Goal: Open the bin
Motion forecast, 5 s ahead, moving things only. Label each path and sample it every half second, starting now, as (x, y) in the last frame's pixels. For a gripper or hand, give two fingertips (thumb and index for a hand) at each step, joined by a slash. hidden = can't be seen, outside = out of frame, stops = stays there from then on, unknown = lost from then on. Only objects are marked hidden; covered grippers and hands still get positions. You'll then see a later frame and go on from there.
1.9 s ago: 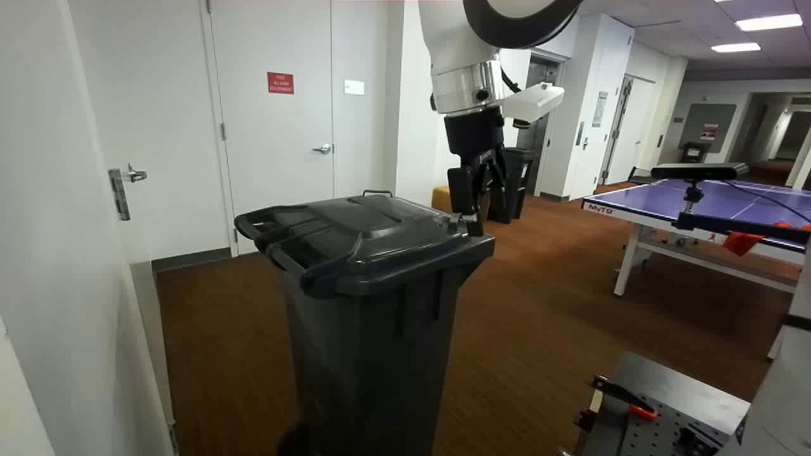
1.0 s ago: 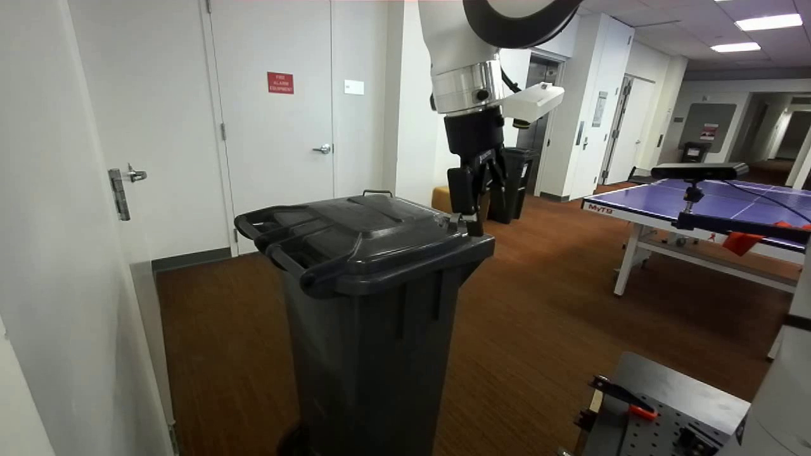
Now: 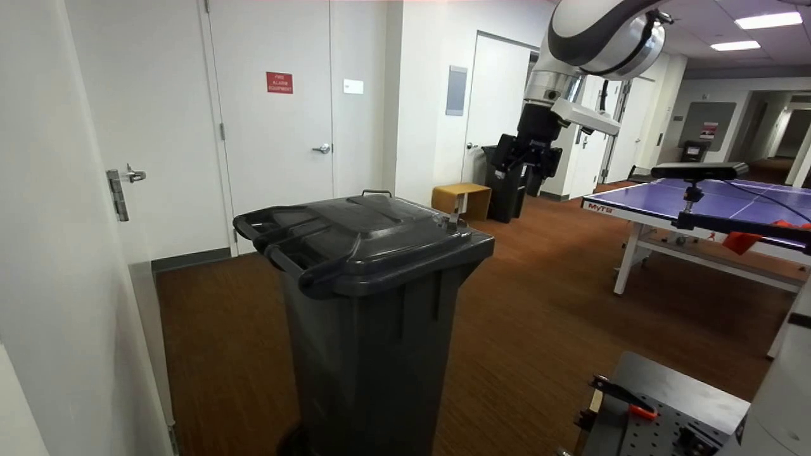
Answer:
white VR controller: hidden hidden hidden hidden hidden hidden hidden (802, 175) (774, 180) (728, 190) (712, 197)
human hand: outside outside outside outside outside outside outside (798, 171)/(783, 177) (769, 177)/(754, 183) (723, 188)/(708, 194) (707, 194)/(693, 201)
gripper: (528, 195)/(498, 192) (527, 197)/(498, 193) (515, 202)/(490, 183) (508, 204)/(492, 178) (503, 214)/(489, 187) (497, 216)/(483, 188) (486, 218)/(472, 190) (485, 221)/(472, 193) (485, 221)/(472, 193) (483, 222)/(469, 194) (467, 220)/(454, 192)

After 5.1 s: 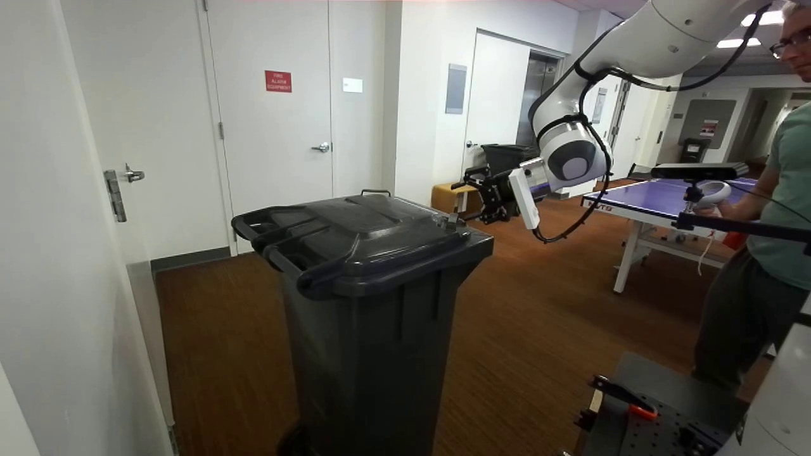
black bin lid: (360, 236) (360, 236) (360, 236) (360, 236) (359, 236) (356, 236) (353, 236) (351, 232) (350, 217) (348, 201) (343, 183)
white VR controller: (710, 198) (713, 200) (718, 202) (721, 205) (728, 216) (733, 213) (735, 200) (729, 165) (730, 135) (736, 108) (737, 89)
human hand: (705, 195)/(691, 201) (709, 197)/(693, 204) (715, 198)/(699, 204) (718, 201)/(703, 207) (725, 212)/(709, 220) (730, 210)/(711, 217) (730, 197)/(711, 203) (725, 162)/(706, 167) (725, 134)/(704, 138) (729, 107)/(707, 109) (730, 88)/(707, 90)
gripper: (464, 219)/(452, 191) (456, 220)/(443, 193) (454, 222)/(441, 195) (454, 217)/(443, 188) (451, 223)/(440, 194) (443, 222)/(438, 199) (442, 223)/(441, 218) (441, 218)/(440, 214) (440, 193)/(439, 190) (435, 164)/(434, 160) (427, 128)/(425, 124)

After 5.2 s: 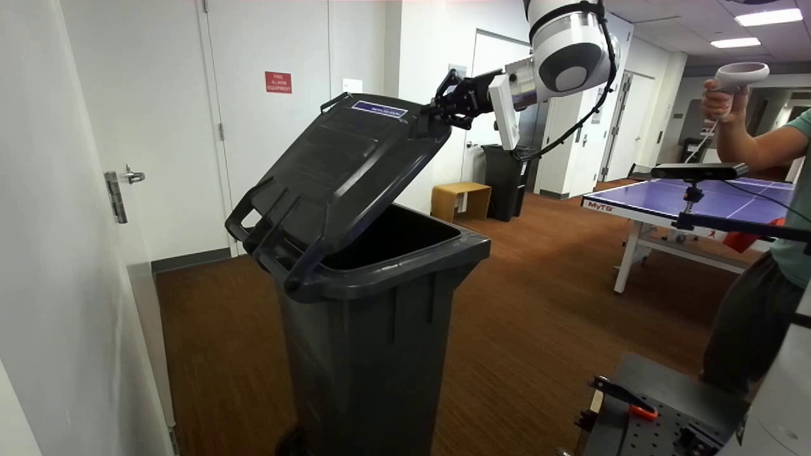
black bin lid: (341, 176) (339, 173) (335, 173) (323, 157) (307, 143) (297, 135) (280, 127) (262, 123) (256, 122) (243, 122) (219, 123)
white VR controller: (736, 84) (723, 145) (715, 127) (714, 119) (715, 117) (707, 120) (701, 129) (709, 140) (708, 164) (698, 191) (703, 190)
human hand: (729, 82)/(706, 85) (720, 142)/(700, 146) (712, 125)/(691, 127) (709, 118)/(687, 121) (707, 115)/(684, 119) (696, 116)/(675, 121) (691, 124)/(668, 130) (699, 137)/(675, 141) (702, 162)/(683, 167) (692, 189)/(672, 194) (696, 186)/(676, 193)
gripper: (422, 116)/(420, 112) (420, 107)/(418, 103) (417, 104)/(415, 100) (392, 74)/(389, 70) (363, 44)/(359, 40) (342, 26)/(338, 23) (311, 7)/(306, 5) outside outside outside outside

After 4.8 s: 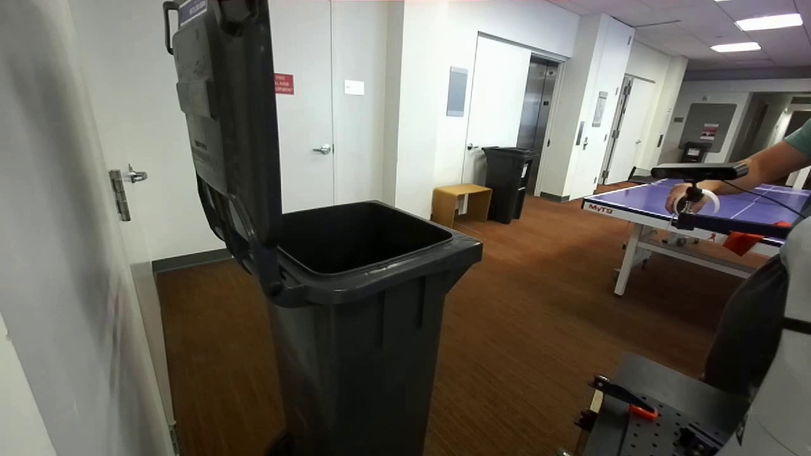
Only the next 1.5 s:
black bin lid: (229, 123) (204, 123) (178, 124) (155, 124)
white VR controller: (694, 204) (715, 168) (736, 132) (755, 99)
human hand: (688, 200)/(668, 206) (708, 166)/(688, 172) (728, 132)/(708, 138) (746, 100)/(726, 106)

